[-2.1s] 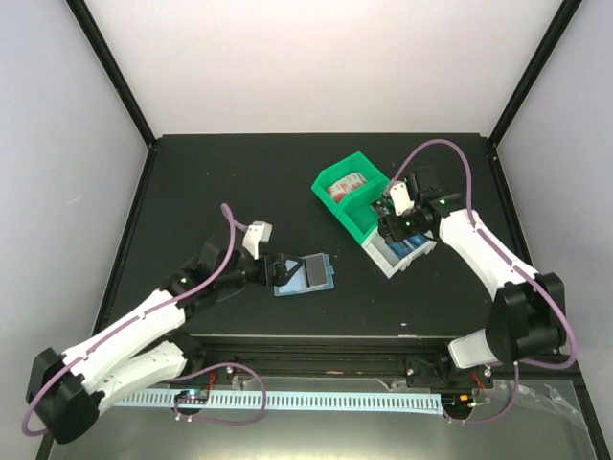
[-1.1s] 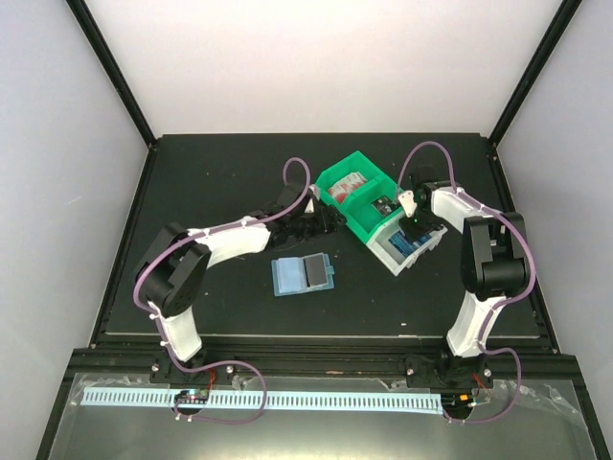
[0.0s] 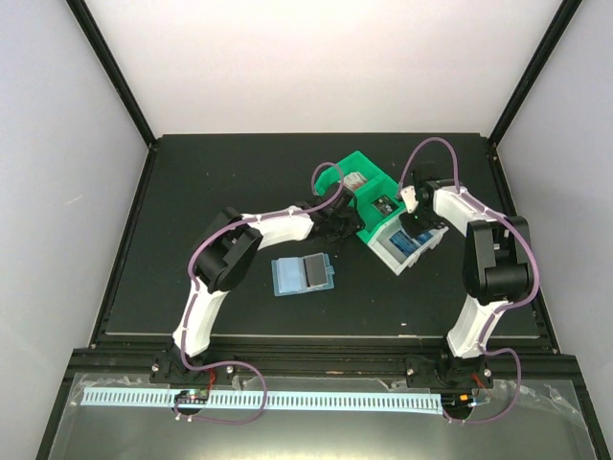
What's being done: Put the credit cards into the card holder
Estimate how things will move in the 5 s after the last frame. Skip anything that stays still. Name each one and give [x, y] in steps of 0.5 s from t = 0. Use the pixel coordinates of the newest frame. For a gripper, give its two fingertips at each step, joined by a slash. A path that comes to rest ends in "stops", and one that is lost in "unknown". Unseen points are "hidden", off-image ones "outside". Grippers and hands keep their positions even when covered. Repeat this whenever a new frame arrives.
robot's right gripper: [408, 232]/[420, 227] [407, 232]/[420, 226] [408, 232]/[419, 228] [411, 230]/[422, 226] [407, 228]/[422, 221] [405, 230]/[419, 224] [406, 231]/[420, 224] [404, 231]/[419, 224] [404, 231]/[418, 225] [408, 230]/[419, 224] [415, 220]/[424, 216]

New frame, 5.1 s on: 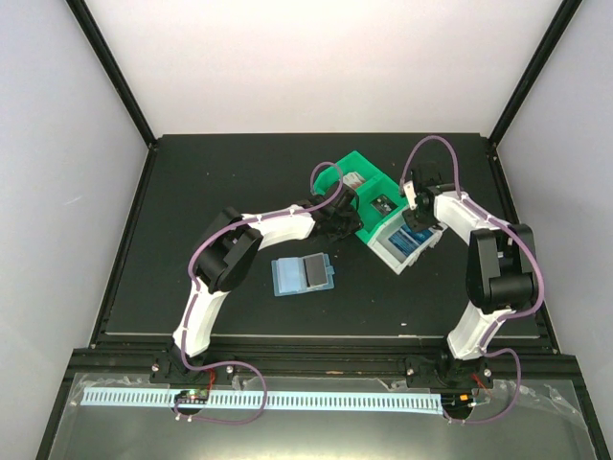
blue credit card: [412, 237] [411, 235] [409, 232] [409, 219] [404, 208] [399, 204] [394, 200] [384, 194] [384, 189] stops
blue credit card: [413, 236] [412, 234] [410, 232] [410, 219] [405, 208] [400, 204] [395, 200] [385, 194] [385, 189] stops
robot's left gripper: [351, 231]/[361, 225] [352, 231]/[362, 225] [347, 234]/[365, 227] [363, 220]/[387, 216] [383, 231]/[399, 222] [391, 220]/[395, 216] [389, 212]/[389, 212] [380, 203]/[380, 203] [380, 198]/[380, 198] stops
robot's right gripper: [418, 222]/[424, 219] [419, 227]/[425, 223] [418, 211]/[418, 211] [407, 208]/[407, 208] [404, 208]/[404, 208] [398, 204]/[398, 204] [397, 201]/[399, 205] [398, 197]/[400, 200] [394, 198]/[396, 202] [391, 198]/[393, 201] [390, 196]/[392, 199]

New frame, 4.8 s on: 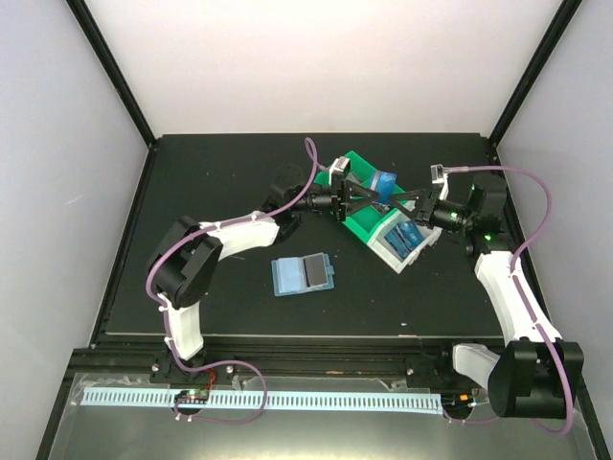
blue credit card: [383, 187] [381, 184] [379, 182] [373, 175] [363, 170] [355, 186] [326, 220] [293, 252] [280, 269] [275, 270] [274, 270]
blue credit card: [384, 187] [382, 184] [380, 182] [375, 175] [365, 170] [366, 162] [357, 182] [334, 224] [314, 256] [310, 271] [307, 272]
robot's left gripper: [380, 197]/[380, 197] [378, 195]/[378, 195] [377, 193]/[377, 193] [373, 188]/[373, 188] [363, 183]/[363, 183] [354, 207]/[354, 207] [328, 239]/[328, 239] [285, 266]/[285, 266] [272, 285]/[272, 285] [276, 279]/[276, 279] [274, 280]/[274, 280]
robot's right gripper: [390, 197]/[392, 199] [390, 194]/[391, 196] [390, 192]/[391, 194] [382, 187]/[382, 189] [368, 175]/[367, 175] [371, 165]/[371, 165] [380, 157]/[380, 157] [332, 250]/[332, 250] [308, 272]/[308, 272] stops

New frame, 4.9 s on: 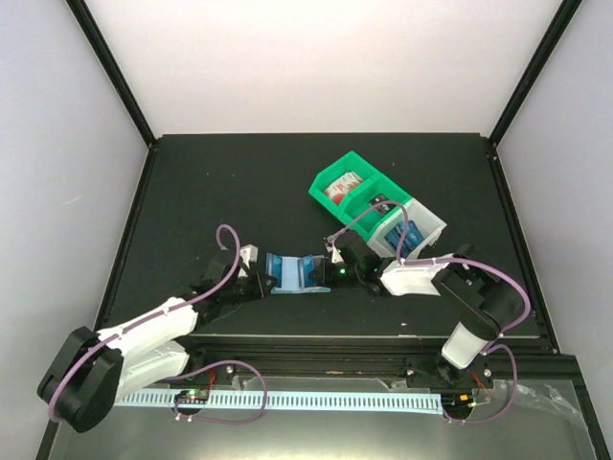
blue credit card: [307, 272] [307, 274] [305, 273] [297, 272] [291, 273] stops
robot's left gripper: [275, 280]/[275, 280] [272, 280]/[272, 280] [270, 280]/[270, 280] [271, 280]/[271, 280] [271, 280]/[271, 280] [268, 284]/[268, 284] stops
robot's right gripper: [310, 275]/[310, 275] [308, 276]/[308, 276] [310, 276]/[310, 276] [303, 277]/[303, 277] [294, 275]/[299, 277] [299, 271]/[309, 272] [288, 278]/[299, 278] [295, 276]/[301, 276] [299, 275]/[299, 275] stops

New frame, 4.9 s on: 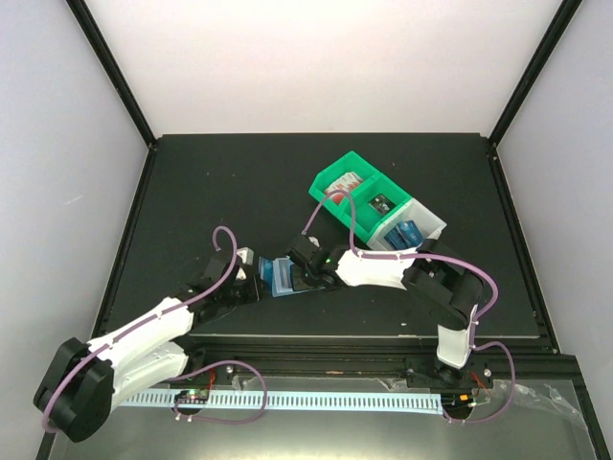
blue credit card: [265, 272] [266, 274] [271, 275] [277, 278] [288, 280] [298, 279] [290, 255] [284, 250] [293, 253] [305, 255] [315, 258]
robot's left gripper: [266, 284]/[266, 284] [267, 286]/[267, 286] [270, 288]/[270, 288] [279, 288]/[279, 288] [289, 289]/[289, 289] [295, 291]/[295, 291] [290, 264]/[290, 264] [285, 262]/[285, 262] [281, 269]/[283, 270] [267, 285]/[283, 282] [267, 279]/[283, 277]
robot's right gripper: [301, 278]/[301, 278] [300, 278]/[300, 278] [300, 278]/[300, 278] [303, 278]/[307, 278] [308, 270]/[316, 270] [312, 266]/[322, 265] [306, 266]/[324, 264] [293, 259]/[300, 259] [288, 260]/[288, 260] [317, 251]/[318, 251] [318, 264]/[318, 264]

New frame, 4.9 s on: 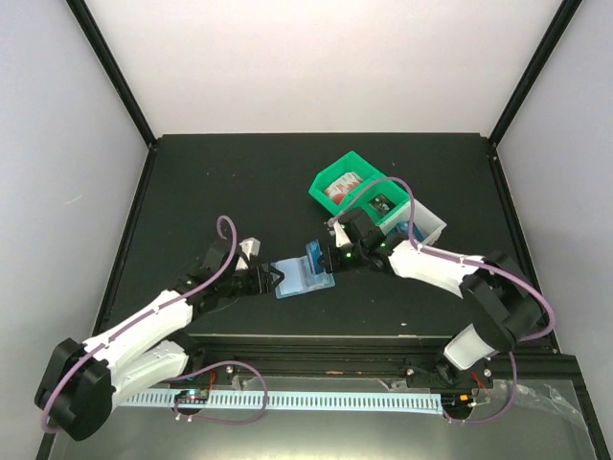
blue credit card: [315, 257] [312, 265] [308, 271] [307, 272] [307, 270] [306, 267] [308, 267] [306, 270] [304, 273] [295, 273] [298, 274]
robot's right gripper: [319, 262]/[319, 262] [315, 275]/[315, 275] [311, 276]/[311, 276] [311, 276]/[311, 276] [310, 274]/[310, 274] [310, 270]/[310, 270] [312, 270]/[312, 270] [307, 274]/[307, 274] [308, 277]/[308, 277] [299, 277]/[299, 277] [301, 270]/[312, 272]

